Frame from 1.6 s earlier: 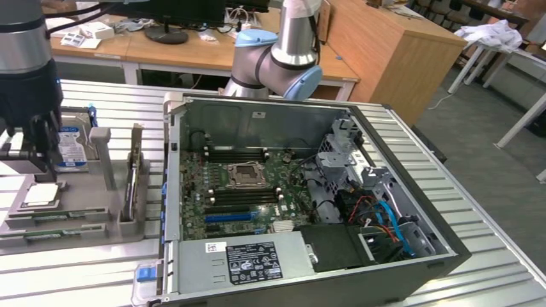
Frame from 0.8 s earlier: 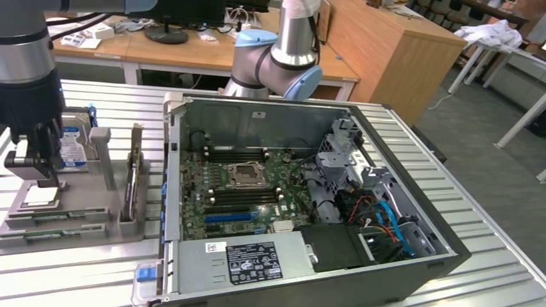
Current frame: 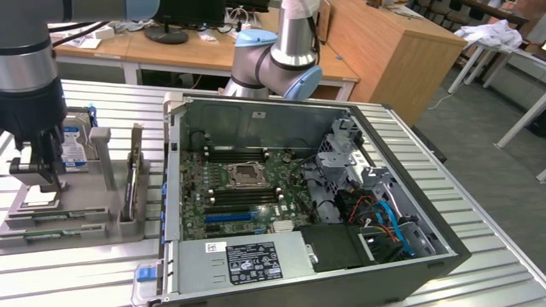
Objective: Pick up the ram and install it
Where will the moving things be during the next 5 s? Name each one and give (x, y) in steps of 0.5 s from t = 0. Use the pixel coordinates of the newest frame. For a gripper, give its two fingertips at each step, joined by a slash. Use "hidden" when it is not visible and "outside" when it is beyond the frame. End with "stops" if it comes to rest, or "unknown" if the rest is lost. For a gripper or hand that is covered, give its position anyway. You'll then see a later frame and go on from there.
gripper: (57, 173)/(53, 189) (58, 176)/(54, 192) (59, 179)/(55, 194) (59, 181)/(56, 197) (60, 184)/(57, 199) (61, 186)/(58, 202) (62, 189)/(59, 205) (63, 193)/(61, 208) stops

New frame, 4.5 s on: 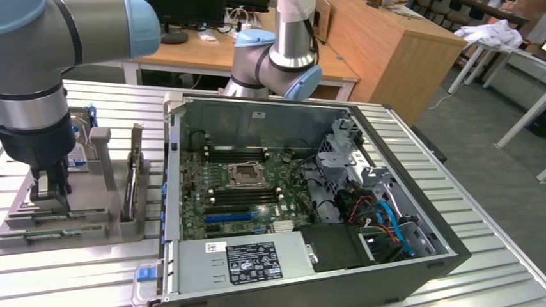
gripper: (63, 195)/(62, 210) (62, 196)/(61, 212) (63, 197)/(60, 213) (63, 197)/(60, 213) (63, 197)/(60, 213) (62, 199)/(59, 215) (61, 203)/(57, 219) (59, 206)/(55, 223) (58, 207)/(54, 224) stops

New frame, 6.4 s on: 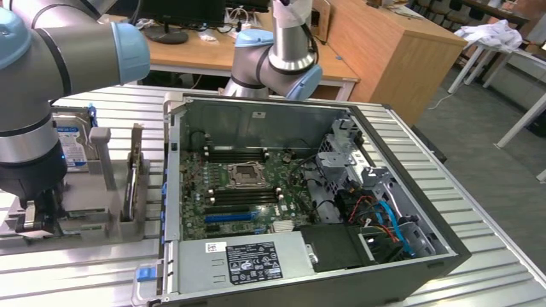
gripper: (57, 218)/(54, 235) (57, 218)/(54, 235) (57, 220)/(53, 237) (57, 220)/(53, 237) (61, 221)/(58, 238) (68, 221)/(65, 238) stops

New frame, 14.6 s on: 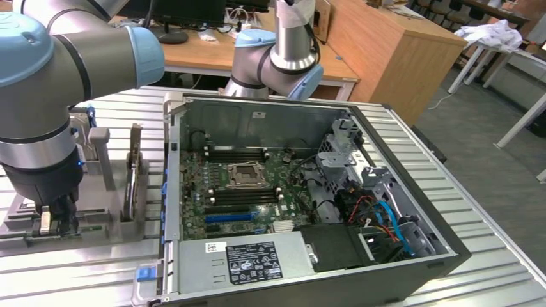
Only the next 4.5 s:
green RAM stick: (50, 235) (49, 230) (47, 226) (46, 221) (44, 216) (41, 208) (39, 200) (36, 191) (33, 183) (30, 176)
gripper: (70, 229)/(69, 231) (69, 227)/(68, 228) (67, 222)/(66, 224) (64, 216)/(64, 218) (62, 209)/(61, 210) (58, 200)/(58, 202) (55, 193)/(55, 194) (53, 186)/(52, 188) (50, 178)/(49, 180) (47, 170)/(46, 171)

